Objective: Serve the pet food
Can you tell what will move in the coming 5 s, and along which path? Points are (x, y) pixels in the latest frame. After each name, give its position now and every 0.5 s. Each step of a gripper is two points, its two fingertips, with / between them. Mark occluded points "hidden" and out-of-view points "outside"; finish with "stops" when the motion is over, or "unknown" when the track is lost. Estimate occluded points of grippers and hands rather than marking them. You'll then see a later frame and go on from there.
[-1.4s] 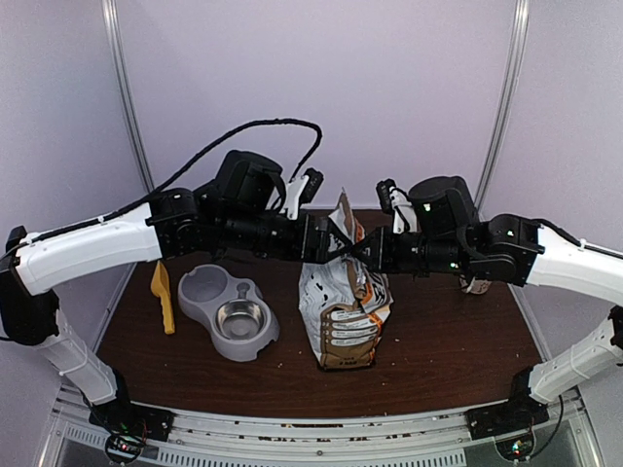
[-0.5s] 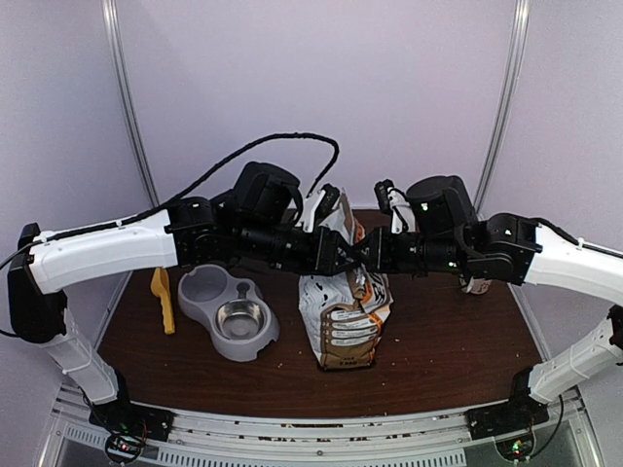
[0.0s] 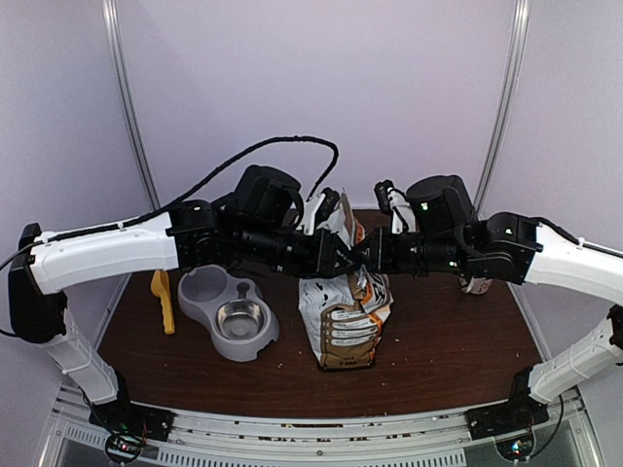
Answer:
left gripper: (356, 266)/(354, 263) (355, 266)/(354, 264) (355, 266)/(353, 264) (343, 268)/(342, 265) (345, 252)/(344, 249) (354, 247)/(352, 243) (363, 249)/(358, 243) (364, 250)/(360, 246) (361, 252)/(358, 250) (358, 257)/(356, 255) (355, 258)/(354, 256)
right gripper: (351, 250)/(353, 248) (353, 251)/(355, 248) (355, 252)/(357, 249) (359, 251)/(361, 248) (370, 251)/(372, 248) (373, 259)/(376, 256) (366, 253)/(370, 249) (362, 253)/(367, 249) (357, 257)/(362, 252) (355, 261)/(359, 257) (351, 264)/(355, 261)

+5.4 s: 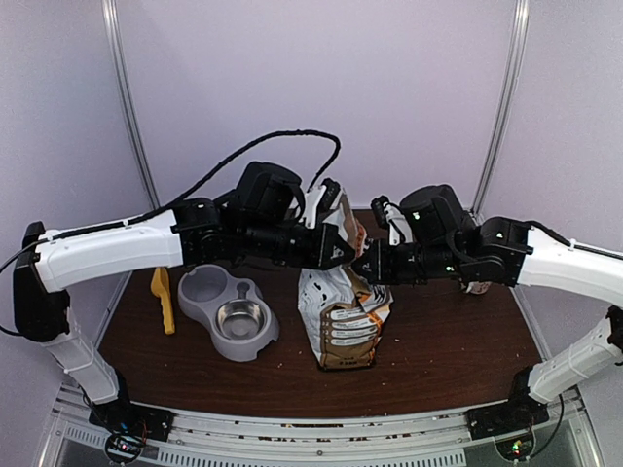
left gripper: (355, 256)/(354, 254) (352, 244)/(350, 242) (356, 245)/(350, 239) (355, 251)/(346, 242) (349, 247)/(345, 242) (349, 248)/(345, 244) (350, 254)/(348, 251) stops

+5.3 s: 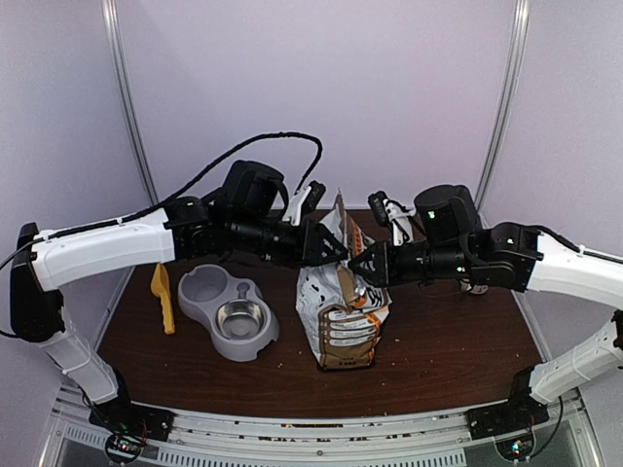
left gripper: (349, 256)/(348, 254) (345, 259)/(344, 256) (347, 259)/(346, 256) (346, 247)/(342, 242) (352, 250)/(346, 243) (359, 254)/(350, 245) (360, 248)/(351, 239) (361, 245)/(352, 237) (362, 250)/(355, 243) (363, 255)/(357, 249) (359, 256)/(356, 252)
right gripper: (348, 266)/(349, 263) (348, 266)/(350, 264) (358, 266)/(361, 263) (349, 259)/(354, 256) (352, 260)/(357, 255) (355, 262)/(360, 256) (356, 265)/(361, 258) (357, 266)/(362, 259) stops

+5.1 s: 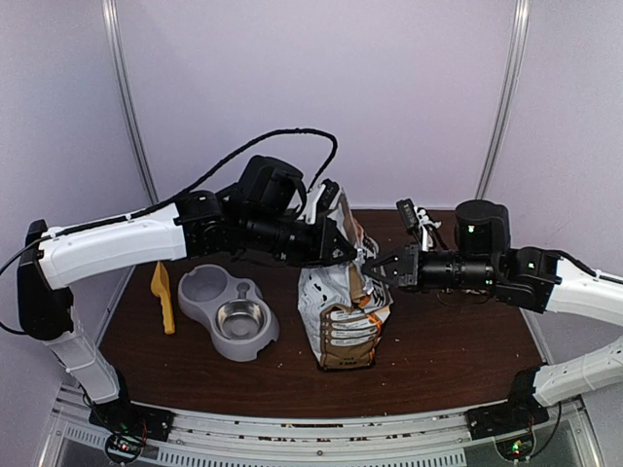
left gripper: (357, 256)/(355, 253) (356, 251)/(353, 247) (364, 254)/(358, 247) (365, 256)/(360, 251) (359, 257)/(357, 254) (356, 253)/(354, 250) (356, 245)/(353, 241) (358, 240)/(351, 233) (360, 243)/(351, 235) (364, 252)/(356, 243) (364, 254)/(358, 247)

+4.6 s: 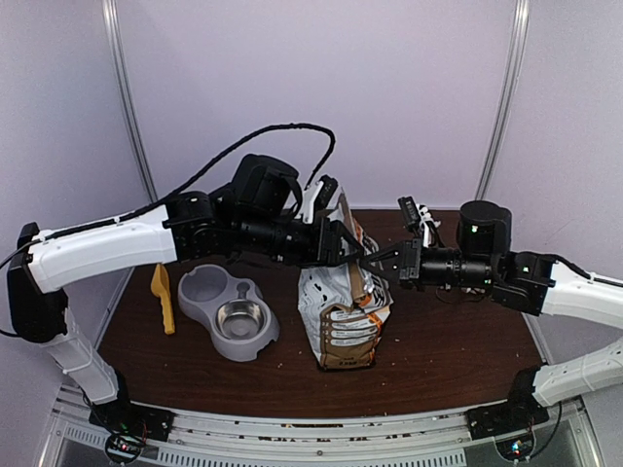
left gripper: (365, 253)/(356, 244) (364, 254)/(358, 248) (364, 257)/(360, 252) (362, 258)/(359, 255) (360, 257)/(358, 254) (361, 255)/(359, 252) (360, 254)/(357, 251) (358, 252)/(355, 249) (356, 250)/(353, 247) (351, 258)/(346, 251) (359, 254)/(350, 246)
right gripper: (359, 263)/(365, 256) (360, 263)/(366, 257) (360, 266)/(366, 258) (360, 269)/(366, 261) (362, 268)/(368, 261) (364, 261)/(370, 255) (361, 256)/(367, 251) (357, 252)/(362, 247) (352, 248)/(357, 243) stops

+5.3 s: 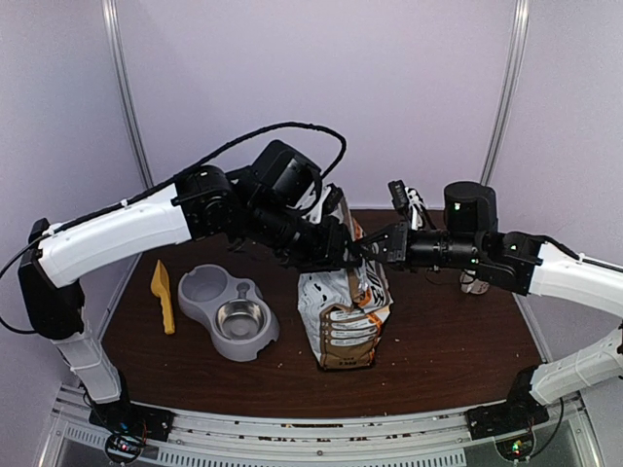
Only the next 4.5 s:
left gripper: (362, 262)/(353, 253) (363, 265)/(358, 260) (362, 265)/(358, 261) (361, 265)/(358, 262) (359, 266)/(357, 263) (357, 266)/(355, 263) (355, 267)/(353, 264) (351, 268)/(349, 265) (348, 265)/(346, 262) (346, 258)/(344, 254)
right gripper: (351, 246)/(357, 242) (355, 247)/(360, 243) (363, 247)/(368, 243) (372, 247)/(376, 243) (367, 258)/(372, 254) (357, 267)/(362, 262) (352, 270)/(356, 266) (350, 272)/(352, 269) stops

